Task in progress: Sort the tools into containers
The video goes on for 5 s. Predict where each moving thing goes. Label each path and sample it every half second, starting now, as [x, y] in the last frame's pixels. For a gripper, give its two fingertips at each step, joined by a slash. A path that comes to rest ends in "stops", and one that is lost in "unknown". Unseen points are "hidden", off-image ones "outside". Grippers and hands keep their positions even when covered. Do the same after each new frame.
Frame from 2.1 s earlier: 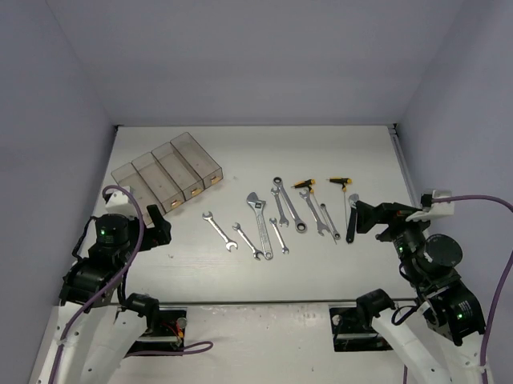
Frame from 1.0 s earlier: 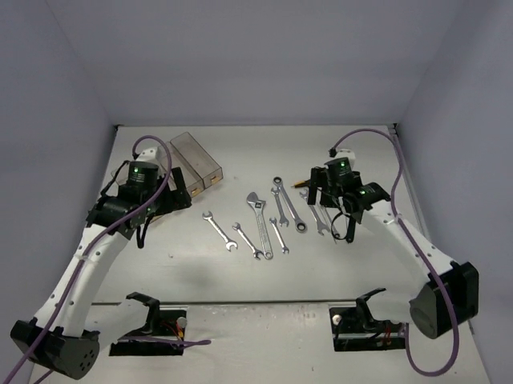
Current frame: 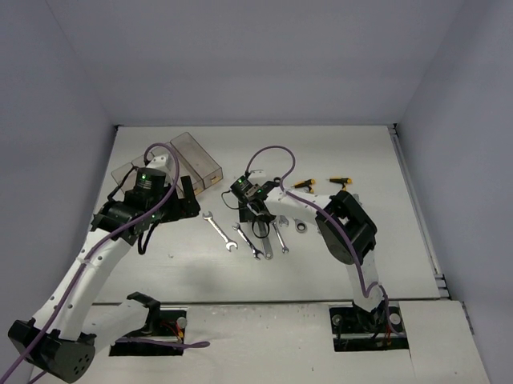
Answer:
silver adjustable wrench: [260, 224] [260, 223] [260, 221] [261, 221] [267, 226] [260, 223] [255, 221] [250, 219] [244, 217] [236, 207] [208, 150]
robot's left gripper: [170, 212]/[199, 207] [171, 213]/[200, 208] [175, 213]/[204, 208] [189, 207]/[216, 201] [207, 199]/[231, 191] [217, 199]/[239, 191] [225, 197]/[245, 190] [234, 198]/[248, 193] [242, 199]/[245, 198] [222, 180]/[225, 178] [187, 130]/[191, 127]
robot's right gripper: [248, 219]/[264, 218] [250, 215]/[264, 214] [255, 208]/[262, 208] [255, 209]/[262, 208] [257, 215]/[264, 213] [252, 209]/[259, 207] [247, 206]/[254, 204] [246, 207]/[252, 204] [246, 198]/[248, 198] [253, 188]/[271, 183] [274, 192]/[293, 187]

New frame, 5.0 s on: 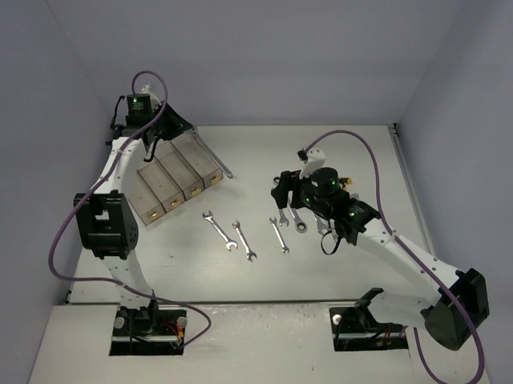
silver adjustable wrench: [208, 150] [202, 162] [200, 161] [197, 159] [184, 163] [185, 165] [185, 166] [185, 166] [185, 166] hidden hidden
black-handled adjustable wrench: [353, 218] [353, 218] [353, 218] [353, 218] [353, 218] [353, 218] [353, 218] [353, 218] [353, 218] [352, 215] [351, 208]
clear four-compartment container: [167, 178] [163, 176] [163, 175] [162, 175] [158, 177] [156, 180] stops
robot's left gripper: [189, 130]/[192, 127] [186, 145]/[190, 142] [184, 147]/[187, 143] [179, 146]/[182, 143] [174, 151]/[180, 145] [174, 150]/[188, 139] [165, 149]/[182, 138] [187, 159]/[207, 152] [193, 185]/[215, 185] [194, 187]/[216, 189] [198, 189]/[220, 191]
robot's right gripper: [273, 191]/[292, 187] [285, 198]/[305, 195] [287, 202]/[307, 200] [286, 206]/[307, 203] [285, 208]/[305, 205] [286, 208]/[307, 206] [289, 206]/[309, 205] [312, 198]/[321, 199] [348, 202]/[357, 207] [349, 216]/[359, 221] [351, 215]/[356, 217]

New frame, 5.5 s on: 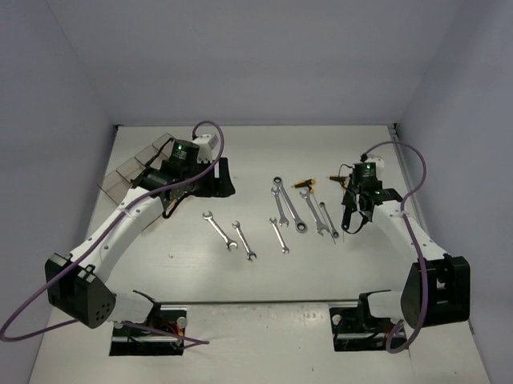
black-handled adjustable wrench: [350, 202] [305, 191] [280, 190] [274, 190] [252, 176] [186, 153] [179, 158] [178, 163] [176, 161] hidden hidden
robot's left gripper: [214, 190]/[235, 191] [248, 178]/[266, 177] [260, 180]/[277, 177] [272, 178]/[275, 177] [249, 165]/[252, 164] [179, 143]/[182, 141] [173, 152]/[176, 150] [172, 159]/[180, 153] [159, 134]/[179, 121] [179, 187]/[204, 183] [173, 206]/[198, 203]
robot's right gripper: [347, 200]/[352, 201] [300, 189]/[306, 189] [277, 189]/[282, 189] [271, 189]/[276, 188] [262, 185]/[281, 182] [280, 193]/[301, 190] [284, 198]/[305, 195] [283, 199]/[304, 196] [286, 200]/[308, 198] [291, 203]/[305, 202] [285, 196]/[297, 194]

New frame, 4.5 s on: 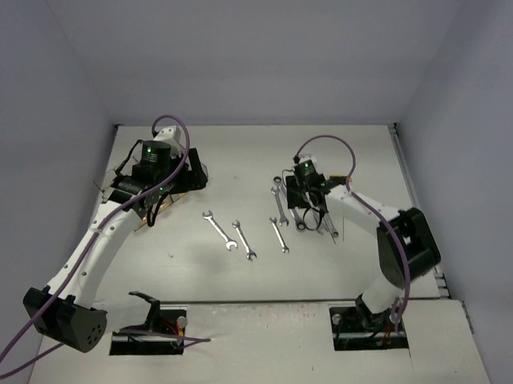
large ratcheting ring wrench: [290, 206] [290, 206] [290, 206] [290, 206] [289, 206] [288, 207] [292, 213] [289, 208] [285, 206] [283, 207] [276, 205]
robot's left gripper: [180, 183]/[205, 179] [173, 206]/[198, 202] [175, 207]/[201, 204] [182, 205]/[207, 203] [185, 204]/[211, 203] [204, 199]/[227, 196] [228, 196]/[248, 189] [249, 202]/[269, 196] [262, 196]/[277, 192] [268, 190]/[279, 186] [279, 191]/[281, 190]
robot's right gripper: [291, 204]/[306, 203] [286, 197]/[298, 195] [283, 199]/[295, 197] [284, 203]/[294, 200] [284, 205]/[288, 204] [285, 205]/[289, 204] [288, 212]/[292, 211] [284, 205]/[289, 204] [280, 204]/[285, 203] [278, 205]/[282, 204] [276, 204]/[280, 203]

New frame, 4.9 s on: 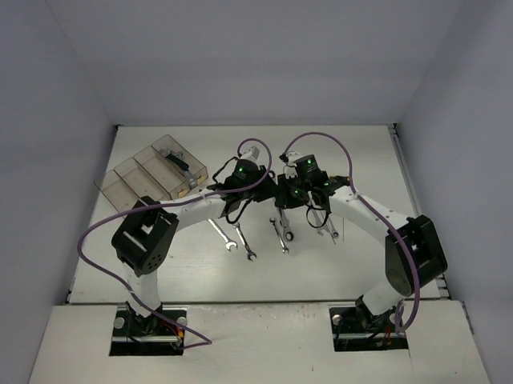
large ratcheting ring wrench: [281, 206] [243, 196] [194, 185] [162, 179] [163, 182] [165, 177] [164, 173] hidden hidden hidden [163, 172]
robot's left gripper: [278, 192]/[281, 191] [256, 185]/[259, 184] [162, 155]/[164, 153] [154, 170]/[157, 168] [157, 172]/[159, 170] [157, 170]/[161, 166] [149, 161]/[162, 148] [177, 165]/[201, 159] [176, 197]/[202, 195] [185, 195]/[211, 194] [189, 194]/[215, 194]
robot's right gripper: [276, 204]/[280, 203] [270, 197]/[284, 193] [275, 192]/[291, 187] [281, 199]/[298, 195] [284, 203]/[301, 199] [286, 206]/[303, 203] [297, 202]/[315, 201] [310, 210]/[325, 211] [325, 211]/[334, 212] [325, 215]/[333, 216] [325, 216]/[332, 216]

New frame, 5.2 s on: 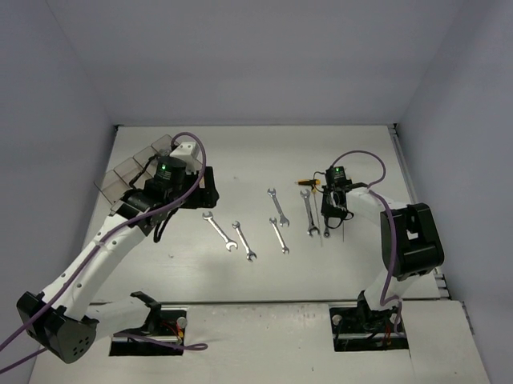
small ratcheting ring wrench: [326, 218] [326, 215] [302, 198] [281, 198] [276, 199] [255, 194] [188, 168] [161, 165] [159, 176] hidden [159, 179]
robot's left gripper: [191, 194]/[217, 195] [214, 196]/[238, 197] [247, 185]/[268, 184] [256, 184]/[274, 180] [267, 185]/[274, 183] [264, 182]/[266, 181] [173, 150]/[175, 147] [157, 163]/[159, 160] [145, 164]/[158, 152] [190, 177]/[211, 171] [190, 228]/[213, 221]
robot's right gripper: [326, 215]/[328, 215] [326, 212]/[329, 213] [294, 192]/[297, 192] [276, 192]/[278, 192] [272, 194]/[274, 193] [266, 195]/[278, 193] [279, 195]/[294, 193] [285, 205]/[300, 202] [287, 205]/[303, 203] [284, 209]/[297, 207] [282, 209]/[295, 208]

